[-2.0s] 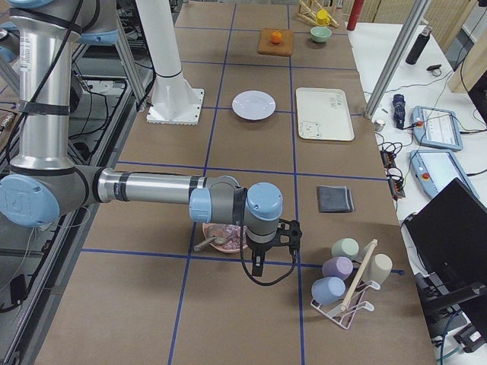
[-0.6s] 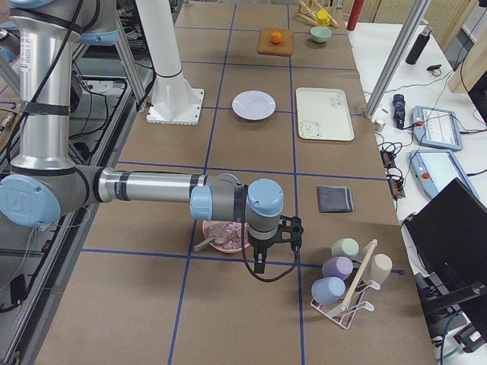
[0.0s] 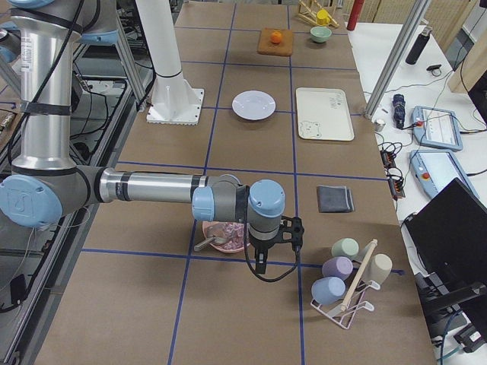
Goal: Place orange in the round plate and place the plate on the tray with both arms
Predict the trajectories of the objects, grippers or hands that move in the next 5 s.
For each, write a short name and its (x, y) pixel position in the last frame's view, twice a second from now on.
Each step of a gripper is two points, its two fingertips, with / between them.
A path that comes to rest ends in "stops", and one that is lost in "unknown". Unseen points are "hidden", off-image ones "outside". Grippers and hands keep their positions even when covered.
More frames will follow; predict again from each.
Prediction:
robot's left gripper: outside/(277, 5) (276, 8)/(277, 14) (275, 16)/(276, 23) (275, 19)/(275, 26) (276, 26)/(276, 33) (276, 30)/(276, 37) (276, 33)/(275, 40) (276, 34)/(275, 41) (275, 35)/(274, 42) (274, 38)/(273, 44) (277, 35)/(276, 41)
robot's right gripper: (261, 241)/(260, 268) (260, 242)/(259, 270) (262, 241)/(260, 269) (262, 236)/(261, 263) (262, 235)/(261, 262) (262, 234)/(261, 262) (262, 234)/(261, 262) (262, 233)/(260, 260) (262, 231)/(260, 259) stops

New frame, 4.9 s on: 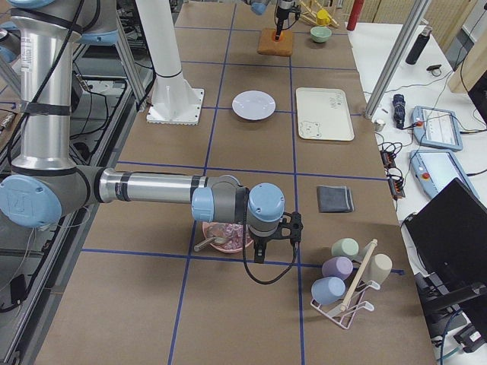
orange: (277, 36) (280, 49) (274, 68) (266, 88) (258, 99) (254, 102) stops
robot's left gripper: (276, 36)/(275, 41) (280, 47)/(282, 53) (273, 72)/(276, 79) (265, 91)/(268, 99) (257, 99)/(261, 107) (252, 100)/(255, 110) (255, 90)/(259, 99) (277, 66)/(281, 74) (290, 35)/(293, 43) (293, 23)/(294, 31) (292, 22)/(293, 30)
robot's right gripper: (261, 228)/(259, 255) (260, 231)/(259, 258) (261, 233)/(259, 261) (261, 232)/(260, 259) (262, 230)/(261, 257) (263, 228)/(262, 255) (270, 210)/(271, 236) (288, 161)/(288, 183) (285, 128)/(281, 147) (271, 114)/(265, 132) (262, 110)/(257, 127)

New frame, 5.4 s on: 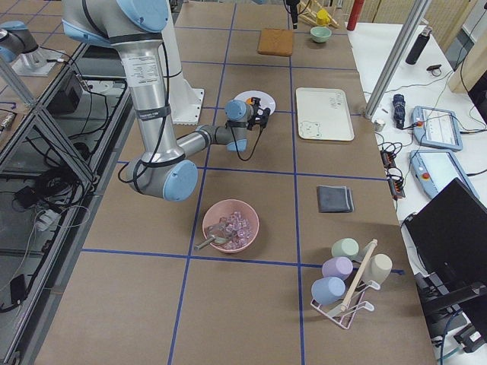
orange: (252, 105) (252, 104) (253, 104) (253, 103) (254, 103) (254, 102) (255, 101) (258, 98) (268, 88) (291, 84) (318, 86)
round white plate: (253, 105) (253, 105) (253, 105) (253, 105) (254, 104) (254, 104) (255, 104) (257, 100) (265, 90) (287, 85) (313, 87)
robot's right gripper: (259, 107)/(254, 124) (259, 106)/(255, 123) (258, 107)/(254, 124) (255, 104)/(251, 121) (255, 106)/(251, 123) (256, 105)/(252, 122) (256, 103)/(252, 119) (256, 106)/(255, 111) (262, 99)/(261, 101) (280, 90)/(280, 92) (310, 94)/(310, 96)

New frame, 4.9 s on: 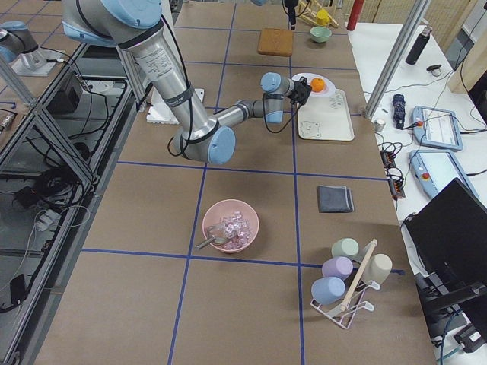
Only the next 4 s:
orange: (317, 85) (322, 94) (327, 103) (329, 107) stops
round white plate: (313, 86) (317, 95) (322, 105) (324, 109) stops
robot's left gripper: (290, 23)/(291, 31) (290, 23)/(291, 31) (290, 23)/(291, 31) (290, 23)/(291, 31) (289, 21)/(291, 30) (285, 12)/(284, 21) outside/(275, 7) outside/(270, 2) outside/(267, 2)
robot's right gripper: (307, 93)/(306, 95) (320, 103)/(320, 105) (320, 111)/(319, 113) (317, 116)/(313, 128) (305, 131)/(301, 146) (294, 177)/(295, 196) (272, 224)/(277, 249) (261, 239)/(262, 266) (260, 238)/(261, 265)

